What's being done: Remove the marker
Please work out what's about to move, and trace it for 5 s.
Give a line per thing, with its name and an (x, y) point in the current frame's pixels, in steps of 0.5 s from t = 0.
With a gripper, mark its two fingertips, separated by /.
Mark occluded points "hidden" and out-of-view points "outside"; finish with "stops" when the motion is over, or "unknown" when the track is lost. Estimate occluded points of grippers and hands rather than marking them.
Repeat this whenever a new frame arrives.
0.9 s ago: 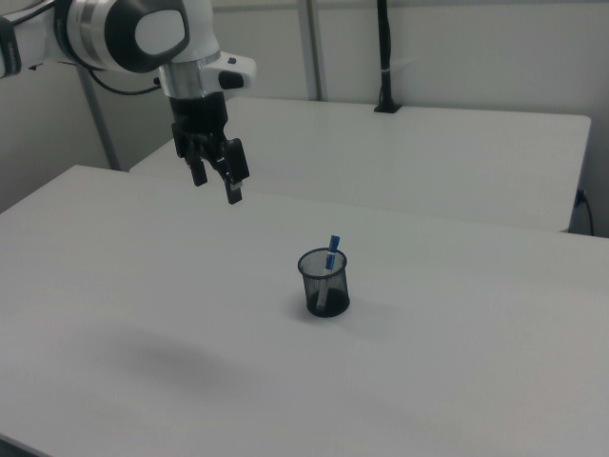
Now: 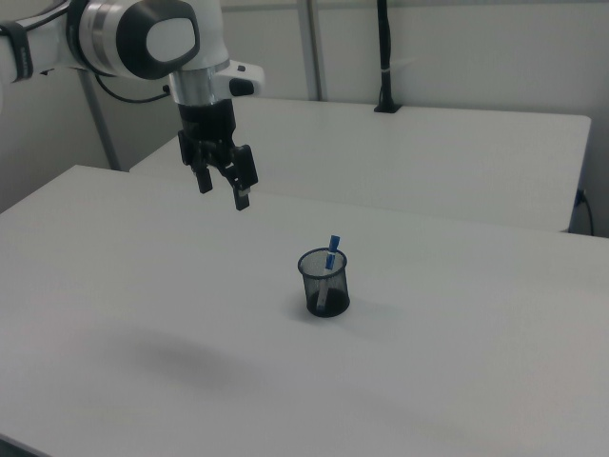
blue and white marker: (328, 273) (328, 273) (328, 273) (328, 273) (328, 273) (329, 273) (329, 273) (311, 264) (278, 246) (245, 229) (217, 239)
gripper: (243, 207)/(210, 192) (256, 204)/(222, 190) (294, 191)/(260, 178) (324, 204)/(291, 191) (347, 218)/(314, 207) (356, 242)/(326, 234) (347, 249)/(333, 246) (343, 246)/(336, 244) (338, 192)/(331, 190) (266, 175)/(259, 173) (209, 248)/(202, 246)

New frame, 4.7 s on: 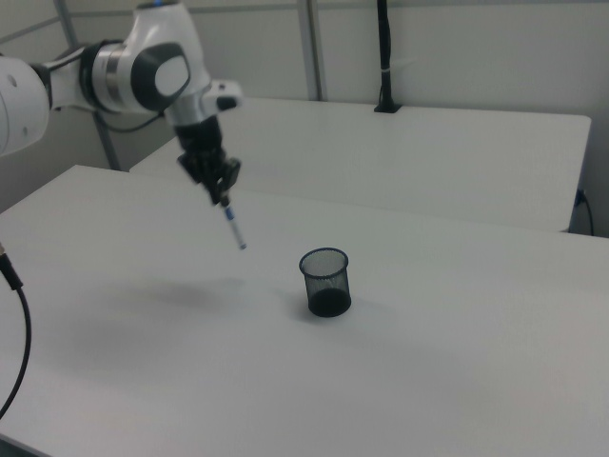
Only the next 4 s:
blue and white marker: (232, 222) (208, 250) (184, 278) (169, 295) (168, 303) (181, 311) stops
gripper: (228, 203)/(221, 202) (206, 253)/(199, 252) (186, 264)/(179, 262) (166, 284)/(160, 281) (170, 281)/(163, 279) (216, 283)/(197, 279) (231, 250)/(203, 246) (232, 213)/(200, 205) (233, 205)/(201, 196)

